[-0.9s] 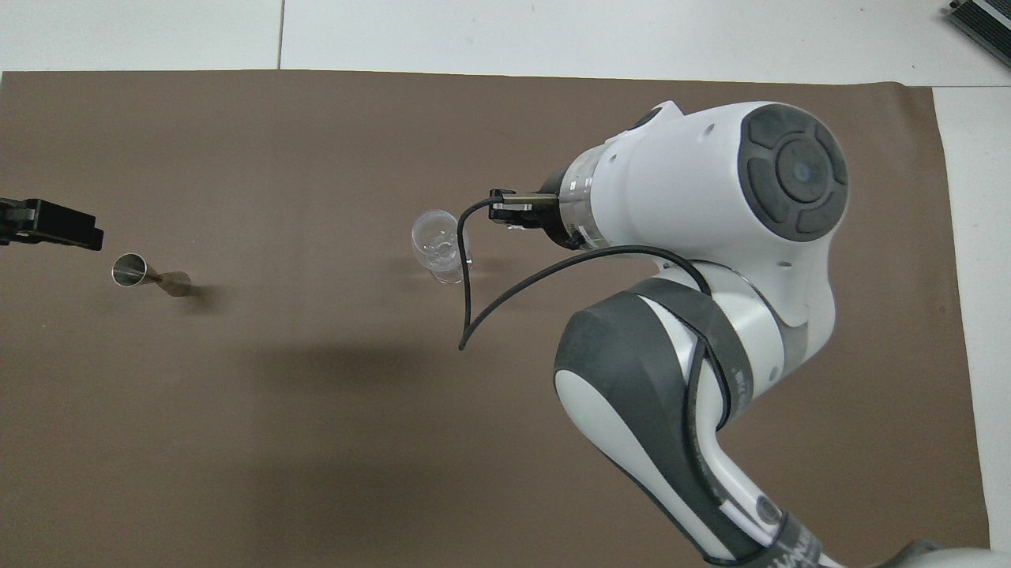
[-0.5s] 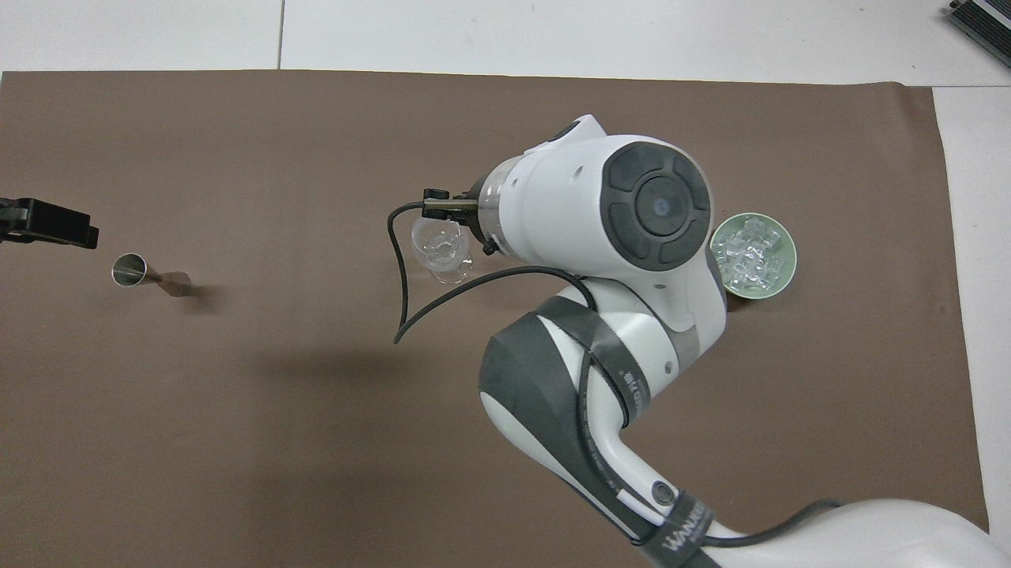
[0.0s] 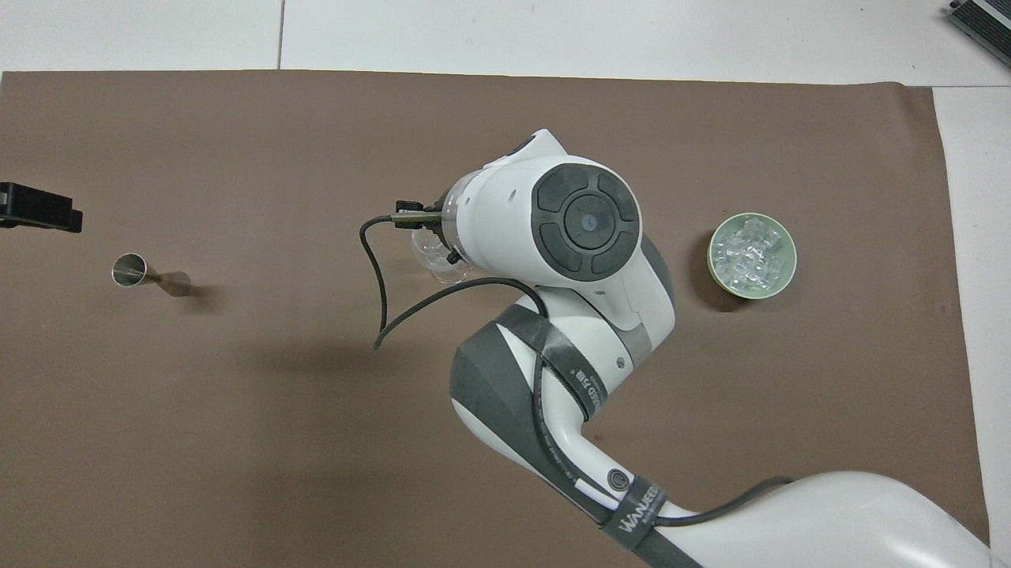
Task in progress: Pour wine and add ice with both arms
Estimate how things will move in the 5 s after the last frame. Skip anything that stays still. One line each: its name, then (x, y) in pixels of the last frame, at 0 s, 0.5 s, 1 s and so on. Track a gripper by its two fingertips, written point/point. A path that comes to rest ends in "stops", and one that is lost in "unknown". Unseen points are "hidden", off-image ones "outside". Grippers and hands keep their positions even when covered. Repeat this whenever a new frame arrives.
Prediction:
robot's left gripper: (72, 221)/outside (61, 220)/outside (51, 213)/outside (37, 214)/outside stops
robot's right gripper: (449, 219)/(429, 217) (443, 219)/(424, 218) (441, 212)/(421, 211) (452, 213)/(410, 211) (467, 208)/(401, 204) (601, 171)/(526, 159) (745, 178)/(663, 161) (914, 223)/(822, 203) outside/(932, 264) outside/(927, 284) outside/(921, 284)

